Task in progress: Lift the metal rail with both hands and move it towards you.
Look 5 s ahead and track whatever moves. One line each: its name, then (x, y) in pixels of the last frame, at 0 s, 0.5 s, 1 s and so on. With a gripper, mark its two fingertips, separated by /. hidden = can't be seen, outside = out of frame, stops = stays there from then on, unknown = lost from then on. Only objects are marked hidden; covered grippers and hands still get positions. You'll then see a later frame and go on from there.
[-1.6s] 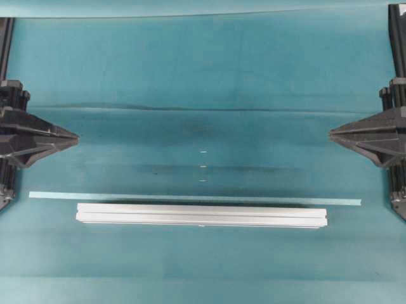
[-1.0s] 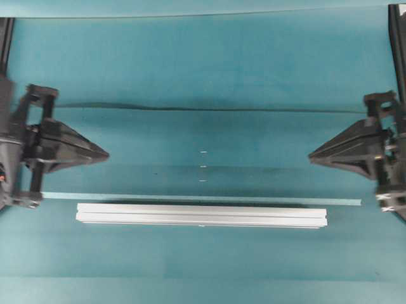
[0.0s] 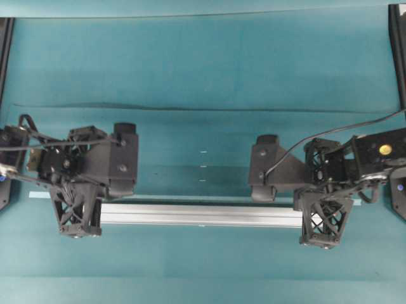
robot's left gripper: (135, 198)/(134, 198) (135, 197)/(134, 205) (135, 181)/(130, 228) (137, 195)/(132, 240) (142, 198)/(137, 242) (144, 201)/(140, 243) (145, 199)/(141, 241) (147, 194)/(144, 235) (146, 209)/(145, 223) (147, 210)/(146, 224) (146, 205)/(145, 219)
robot's right gripper: (293, 210)/(293, 209) (283, 221)/(282, 204) (288, 234)/(284, 190) (281, 238)/(280, 195) (276, 239)/(275, 198) (276, 239)/(275, 199) (273, 239)/(272, 200) (273, 239)/(273, 200) (274, 228)/(274, 212) (272, 228)/(272, 213) (276, 222)/(276, 206)

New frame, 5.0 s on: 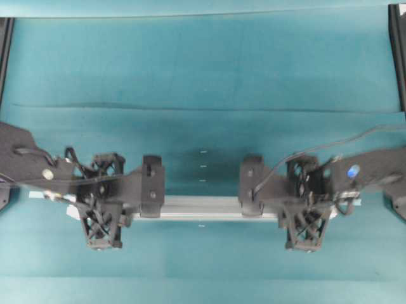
silver metal rail: (202, 208) (206, 187) (210, 167) (213, 155) (214, 158) (214, 160) (211, 169) (208, 176) (205, 181) (203, 184) (202, 185)
robot's left gripper: (146, 205)/(145, 219) (140, 179)/(139, 197) (128, 156)/(127, 177) (127, 147)/(126, 168) (131, 138)/(131, 159) (146, 152)/(147, 168) (147, 165)/(148, 179) (152, 171)/(153, 185) (148, 177)/(149, 191) stops
robot's right gripper: (276, 222)/(276, 206) (297, 202)/(297, 183) (318, 187)/(319, 164) (322, 177)/(323, 154) (322, 171)/(324, 149) (300, 175)/(301, 156) (284, 186)/(286, 170) (279, 190)/(281, 175) (274, 194)/(276, 179) (273, 197)/(274, 182) (272, 199)/(273, 184)

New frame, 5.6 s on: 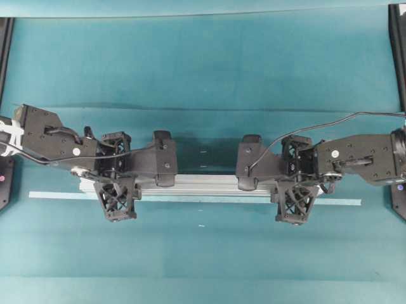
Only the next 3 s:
robot's left gripper: (148, 181)/(149, 194) (153, 182)/(153, 196) (156, 178)/(157, 202) (151, 171)/(151, 210) (150, 162)/(148, 204) (143, 146)/(137, 194) (139, 136)/(132, 188)
robot's right gripper: (271, 201)/(272, 186) (272, 201)/(273, 186) (270, 214)/(275, 181) (264, 215)/(271, 180) (258, 196)/(266, 160) (275, 181)/(278, 139) (307, 164)/(308, 116)

